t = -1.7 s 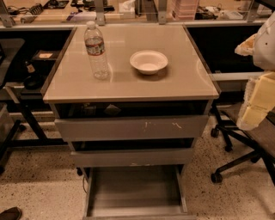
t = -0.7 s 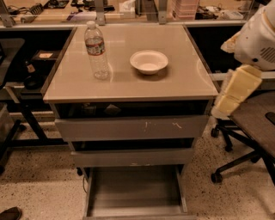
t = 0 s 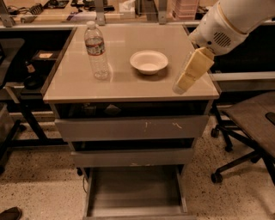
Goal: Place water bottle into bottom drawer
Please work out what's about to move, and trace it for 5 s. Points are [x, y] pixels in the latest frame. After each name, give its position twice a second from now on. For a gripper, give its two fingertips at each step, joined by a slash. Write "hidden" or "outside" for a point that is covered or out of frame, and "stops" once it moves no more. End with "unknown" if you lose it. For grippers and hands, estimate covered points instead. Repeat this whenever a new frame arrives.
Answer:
robot gripper with yellow fingers: [177, 90]/[190, 37] [159, 76]/[172, 28] [150, 72]/[165, 26] [143, 71]/[160, 28] [128, 64]/[147, 27] [118, 58]/[137, 24] [110, 54]/[128, 24] [105, 52]/[122, 24] [103, 52]/[122, 25] [95, 49]/[113, 21] [87, 46]/[105, 16]

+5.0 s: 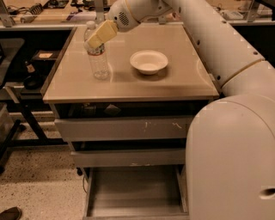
clear plastic water bottle: [97, 52] [97, 52] [97, 52] [97, 52] [97, 52] [95, 52] [93, 52] [91, 51] [90, 50] [90, 49] [93, 51]
robot gripper with yellow fingers: [87, 46]/[105, 16] [87, 49]/[105, 19] [87, 51]/[105, 22] [87, 53]/[105, 24] [82, 55]/[99, 25] [77, 57]/[94, 28] [76, 56]/[89, 32] [76, 53]/[85, 36] [76, 52]/[83, 37] [77, 50]/[82, 39] [79, 51]/[84, 41]

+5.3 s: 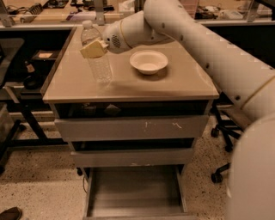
clear plastic water bottle: [96, 53] [100, 66] [103, 69] [109, 81] [115, 93] [120, 108] [125, 130] [126, 140] [132, 154] [139, 169] [142, 173]
robot gripper with yellow fingers: [82, 53]/[87, 43] [85, 66]/[90, 56] [88, 69]/[93, 59] [93, 80]/[98, 70] [98, 90]/[103, 81] [104, 104]/[109, 95] [110, 125]/[116, 116] [112, 134]/[117, 126] [119, 147]/[124, 139] [128, 161]/[133, 153] [132, 165]/[137, 158]

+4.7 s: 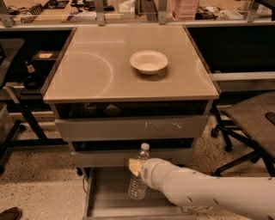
clear plastic water bottle: [140, 172] [143, 174] [145, 178] [147, 183] [150, 188] [150, 191] [150, 194] [149, 196] [149, 195] stops
robot gripper with yellow fingers: [130, 164]/[135, 157] [133, 165]/[139, 158] [137, 169]/[142, 163] [140, 174]/[144, 169] [143, 179]/[147, 175] [143, 182]/[148, 178] [143, 186]/[148, 181] [143, 188]/[147, 183] [143, 186]/[148, 183] stops

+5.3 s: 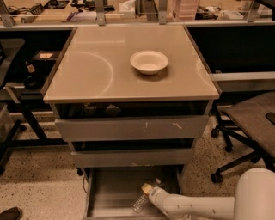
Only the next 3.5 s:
clear plastic water bottle: [147, 196] [145, 196] [144, 198] [143, 199] [144, 200] [143, 200] [143, 200] [134, 195]
robot gripper with yellow fingers: [143, 187]/[147, 186] [141, 187]/[145, 187] [140, 189]/[144, 188] [139, 190]/[143, 190] [140, 190]/[144, 190] [139, 190]/[144, 191] [139, 190]/[143, 191] [134, 185]/[140, 198]

